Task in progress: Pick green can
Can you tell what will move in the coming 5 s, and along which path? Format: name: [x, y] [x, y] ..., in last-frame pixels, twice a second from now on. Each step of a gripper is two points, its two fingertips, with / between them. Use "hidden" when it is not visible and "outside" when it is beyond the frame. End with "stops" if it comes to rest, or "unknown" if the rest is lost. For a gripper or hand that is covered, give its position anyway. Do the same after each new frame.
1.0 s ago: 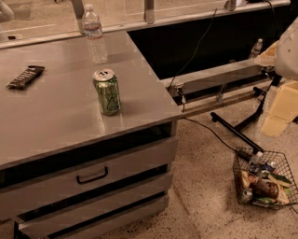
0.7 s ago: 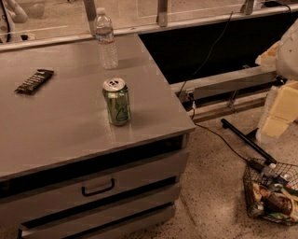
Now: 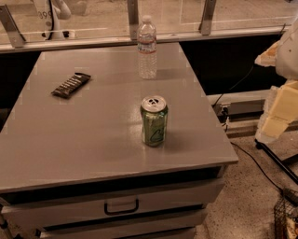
green soda can: [154, 121] [175, 122] [175, 122] [175, 122] [175, 122] [175, 122] [175, 122] [175, 122] [175, 122] [172, 123] [169, 123]
robot gripper: [262, 140]/[256, 62] [261, 139]/[255, 61] [260, 138]/[256, 60] [239, 134]/[246, 67] [212, 134]/[223, 74] [189, 140]/[203, 78] [171, 148]/[186, 85] [162, 149]/[176, 91] [157, 145]/[169, 97] [157, 139]/[167, 104] [157, 134]/[165, 108]

